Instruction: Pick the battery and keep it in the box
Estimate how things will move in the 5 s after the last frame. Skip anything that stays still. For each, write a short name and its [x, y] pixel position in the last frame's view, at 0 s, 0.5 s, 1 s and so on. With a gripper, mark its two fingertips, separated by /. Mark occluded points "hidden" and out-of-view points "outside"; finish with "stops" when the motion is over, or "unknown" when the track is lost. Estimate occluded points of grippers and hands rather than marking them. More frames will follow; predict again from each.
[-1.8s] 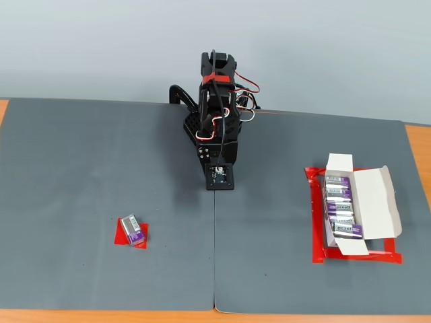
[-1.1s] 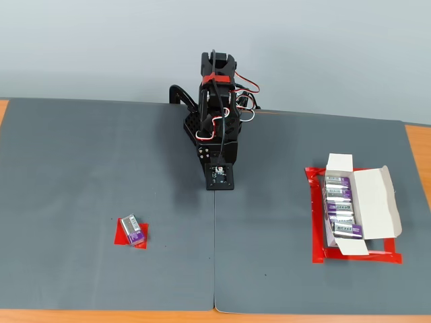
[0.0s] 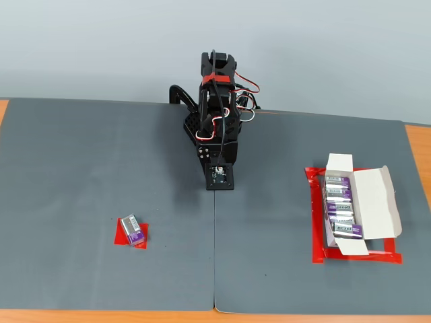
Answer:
gripper: [214, 191]/[214, 191] [214, 191]/[214, 191] [214, 191]/[214, 191] [215, 191]/[215, 191] [189, 191]/[189, 191] [150, 195]/[150, 195] [135, 209]/[135, 209] [132, 222]/[132, 222] [144, 228]/[143, 229] [135, 226]/[117, 228] [138, 230]/[113, 234]

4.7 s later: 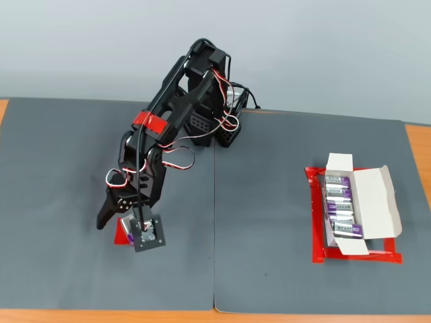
purple and silver 9V battery: [133, 229] [133, 229] [133, 229] [133, 229] [133, 229] [136, 229] [138, 228] [154, 226] [199, 225] [252, 211] [304, 197]
gripper: [134, 228]/[109, 231] [140, 230]/[115, 235] [143, 235]/[118, 241] [143, 235]/[119, 241] [144, 235]/[119, 241] [143, 235]/[134, 237] [142, 236]/[133, 238] [155, 233]/[145, 234] [203, 235]/[193, 237] [292, 215]/[285, 219] [337, 198]/[332, 204]

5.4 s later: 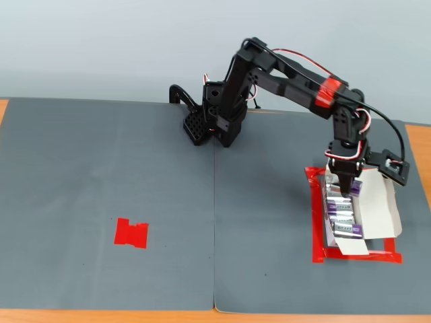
purple and silver 9V battery: [346, 186] [350, 191] [350, 196] [345, 199] [343, 200] stops
gripper: [355, 187]/[352, 194] [358, 193]/[356, 200] [360, 196]/[358, 202] [357, 196]/[353, 209] [366, 192]/[362, 205] [339, 187]/[338, 189] [251, 176]/[250, 176] [218, 174]/[218, 174] [216, 191]/[216, 191] [217, 200]/[217, 200] [217, 199]/[217, 199]

